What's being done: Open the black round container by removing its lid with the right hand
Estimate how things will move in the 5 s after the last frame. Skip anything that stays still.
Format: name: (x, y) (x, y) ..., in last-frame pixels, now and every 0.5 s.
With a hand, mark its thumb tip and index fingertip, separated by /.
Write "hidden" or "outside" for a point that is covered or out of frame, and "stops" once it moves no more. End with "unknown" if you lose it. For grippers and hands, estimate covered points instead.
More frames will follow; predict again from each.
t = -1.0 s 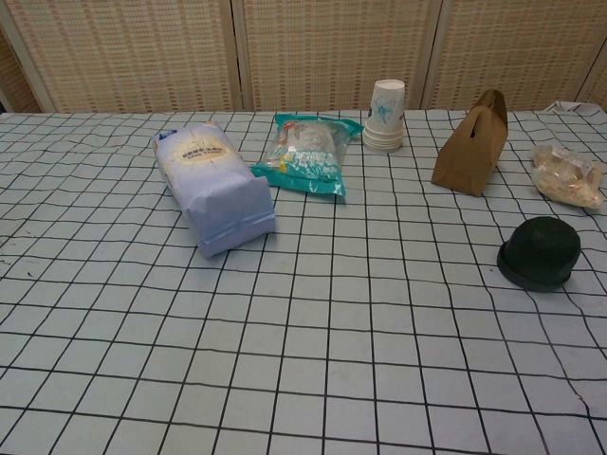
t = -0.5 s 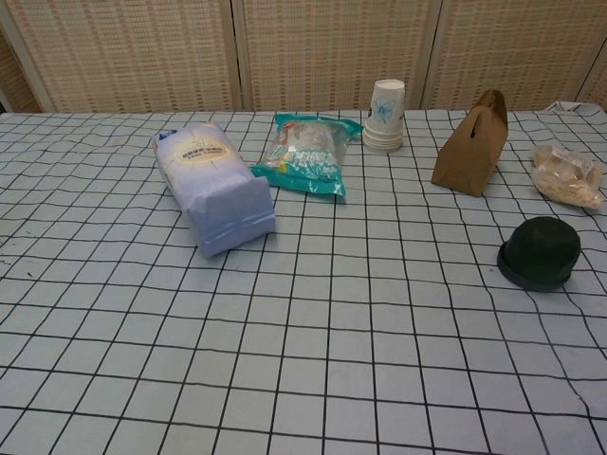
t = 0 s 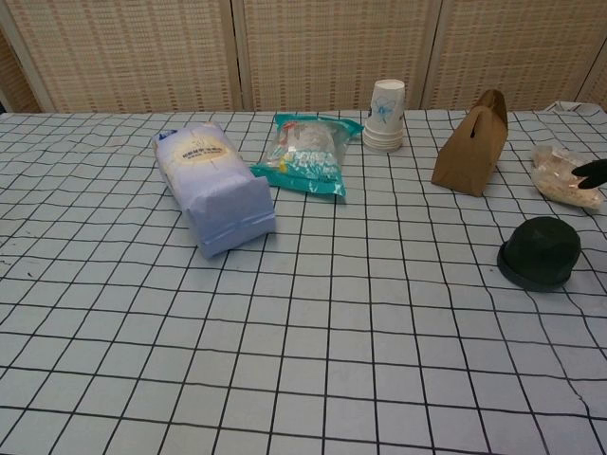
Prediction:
black dome-shaped container lid: (542, 250) (542, 250) (542, 250) (542, 250) (545, 250) (546, 250) (515, 205) (534, 199) (525, 197) (504, 182) (533, 206)
black round container base: (534, 264) (534, 264) (534, 264) (534, 265) (536, 265) (536, 265) (500, 223) (525, 214) (517, 209) (488, 197) (527, 217)
right robot hand: (605, 269)/(572, 172) (575, 287)/(518, 192) (554, 296)/(503, 212) (551, 295)/(506, 223) (552, 294)/(510, 229) (550, 290)/(513, 233) (520, 249)/(481, 186) (544, 240)/(499, 180) (536, 236)/(491, 176) (507, 226)/(469, 158) (545, 243)/(499, 184)

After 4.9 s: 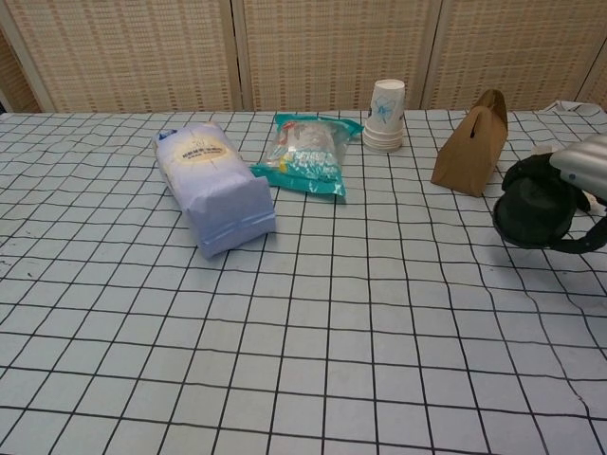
black dome-shaped container lid: (536, 209) (522, 193) (528, 205) (520, 200) (520, 224) (530, 259) (530, 259) (530, 260) (531, 250) (561, 229) (591, 256)
black round container base: (531, 219) (509, 208) (516, 220) (509, 218) (509, 241) (523, 274) stops
right robot hand: (549, 246)/(503, 188) (528, 235)/(485, 171) (536, 245)/(494, 185) (530, 242)/(485, 182) (533, 265)/(484, 205) (550, 296)/(497, 232) (555, 292)/(500, 216) (558, 284)/(508, 216) (558, 271)/(517, 215) (591, 248)/(553, 191) (605, 278)/(583, 219)

